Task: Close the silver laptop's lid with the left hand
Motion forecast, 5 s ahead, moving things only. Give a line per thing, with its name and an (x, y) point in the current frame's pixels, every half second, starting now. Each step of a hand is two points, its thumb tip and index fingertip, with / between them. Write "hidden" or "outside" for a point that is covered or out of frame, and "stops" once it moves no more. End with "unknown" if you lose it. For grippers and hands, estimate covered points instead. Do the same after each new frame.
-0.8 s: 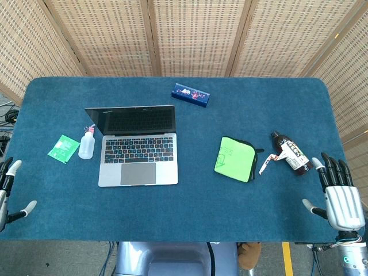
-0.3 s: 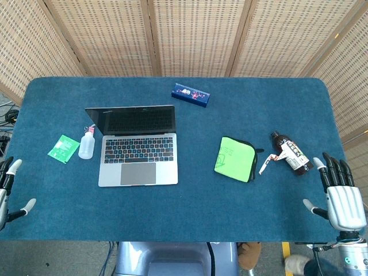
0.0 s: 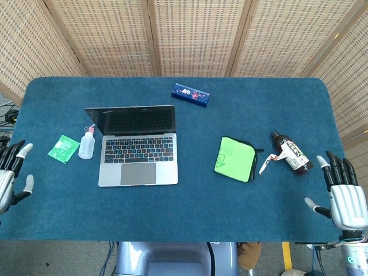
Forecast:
silver laptop: (137, 146) (137, 146) (137, 146) (137, 146) (137, 146) (137, 150) (138, 158) stops
left robot hand: (30, 176)/(31, 145) (53, 130)/(70, 101) (87, 115)/(103, 93) (101, 116)/(116, 97) (104, 117)/(119, 98) (105, 122)/(120, 114) (105, 134)/(121, 129) (110, 154)/(125, 149) (116, 166)/(131, 161) (120, 170)/(131, 167) (121, 172)/(132, 169)
right robot hand: (306, 199)/(318, 157) (306, 197)/(317, 155) (309, 195)/(321, 154) (311, 194)/(323, 153) stops

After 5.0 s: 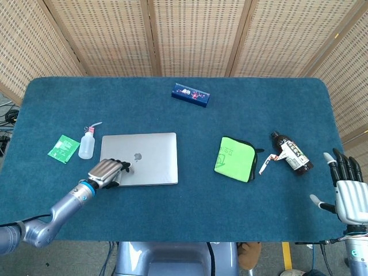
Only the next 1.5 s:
left robot hand: (121, 172)/(132, 169) (118, 165)/(135, 161) (91, 164)/(89, 122) (40, 190)/(21, 148)
right robot hand: (311, 196)/(325, 154) (312, 195)/(325, 154) (308, 197)/(320, 155) (306, 199)/(318, 156)

